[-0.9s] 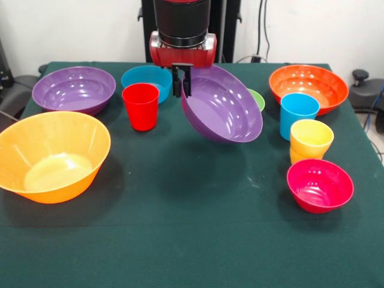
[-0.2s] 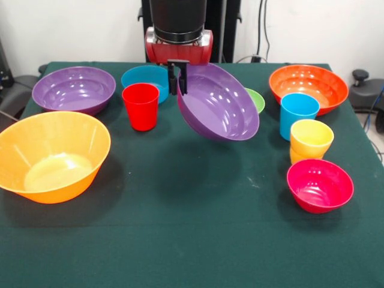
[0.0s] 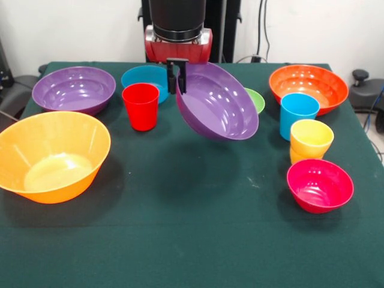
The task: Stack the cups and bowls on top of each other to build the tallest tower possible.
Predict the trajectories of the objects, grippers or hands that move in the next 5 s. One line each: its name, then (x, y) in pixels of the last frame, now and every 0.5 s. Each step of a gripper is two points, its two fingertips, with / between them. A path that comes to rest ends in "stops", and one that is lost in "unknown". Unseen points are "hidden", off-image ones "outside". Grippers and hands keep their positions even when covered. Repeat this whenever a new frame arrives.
purple bowl: (216, 101) (214, 101) (210, 105) (207, 113) (206, 118) (204, 118) (201, 120) (199, 126) (199, 129) stops
gripper: (179, 93)/(179, 93) (178, 92)/(178, 92) (172, 96)/(172, 96) (168, 104)/(168, 104) (167, 109)/(167, 109) (165, 109)/(165, 109) (161, 109)/(161, 109) (158, 117)/(158, 117) (159, 118)/(159, 118) stops

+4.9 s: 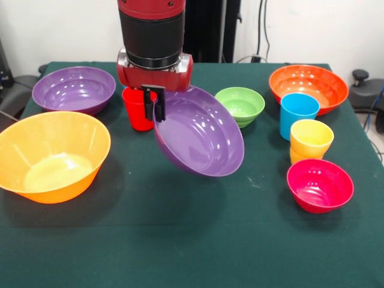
purple bowl: (198, 131) (197, 128) (195, 125) (193, 124) (191, 127) (188, 134) (187, 139) (186, 142) (183, 145) (180, 148) (181, 149)
gripper: (157, 121)/(157, 121) (156, 117)/(156, 117) (154, 113)/(154, 113) (154, 113)/(154, 113) (152, 114)/(152, 114) (147, 124)/(147, 124) (148, 127)/(148, 127) (147, 131)/(147, 131) (140, 134)/(140, 134) (141, 138)/(141, 138) (143, 139)/(143, 139)

